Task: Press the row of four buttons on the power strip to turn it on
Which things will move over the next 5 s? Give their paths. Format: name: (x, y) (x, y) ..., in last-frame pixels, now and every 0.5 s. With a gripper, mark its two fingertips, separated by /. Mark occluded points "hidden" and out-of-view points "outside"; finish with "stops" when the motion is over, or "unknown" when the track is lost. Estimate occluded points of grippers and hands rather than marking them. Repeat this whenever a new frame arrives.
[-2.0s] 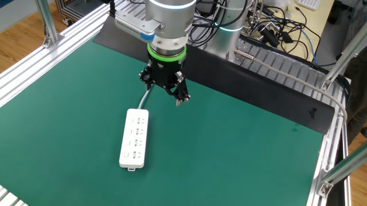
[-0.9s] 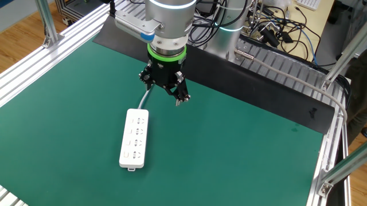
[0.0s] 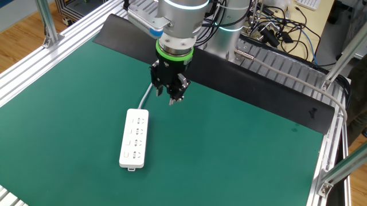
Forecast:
gripper: (172, 103)/(160, 94) (162, 101)/(161, 100) (150, 103)/(150, 103) (137, 106)/(137, 106) (132, 103)/(132, 103) (130, 107)/(130, 107) (131, 112)/(131, 112) stops

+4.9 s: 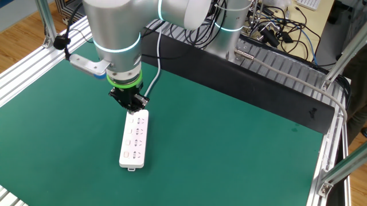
gripper: (132, 112)/(132, 112) (133, 112)/(132, 112) (136, 118)/(127, 115) (132, 119)/(121, 115) (125, 120)/(114, 117) (128, 121)/(117, 117) stops

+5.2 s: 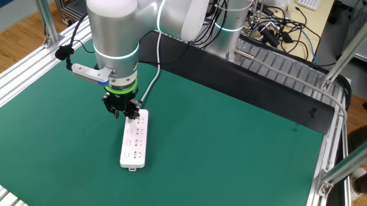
gripper: (129, 121)/(119, 117) (129, 120)/(119, 117) (130, 118)/(120, 115) (130, 118)/(120, 115) (130, 120)/(119, 117) (130, 119)/(120, 115) (131, 121)/(120, 118) (130, 126)/(119, 122) (131, 129)/(120, 125) (129, 130)/(118, 126) (128, 131)/(117, 128)

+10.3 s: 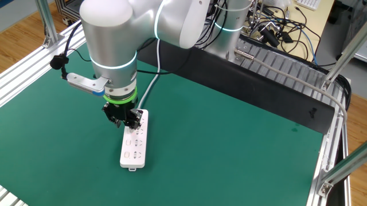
gripper: (131, 130)/(120, 126) (131, 131)/(122, 126) (125, 138)/(115, 133) (125, 139)/(115, 134) (126, 142)/(115, 138) stops

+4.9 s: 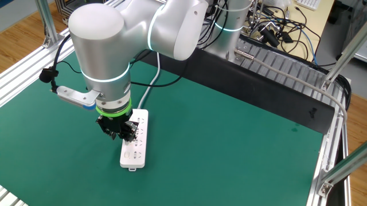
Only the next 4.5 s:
gripper: (126, 142)/(115, 139) (127, 142)/(116, 138) (126, 144)/(115, 140) (127, 148)/(116, 144) (126, 152)/(115, 148) (124, 155)/(113, 151) stops

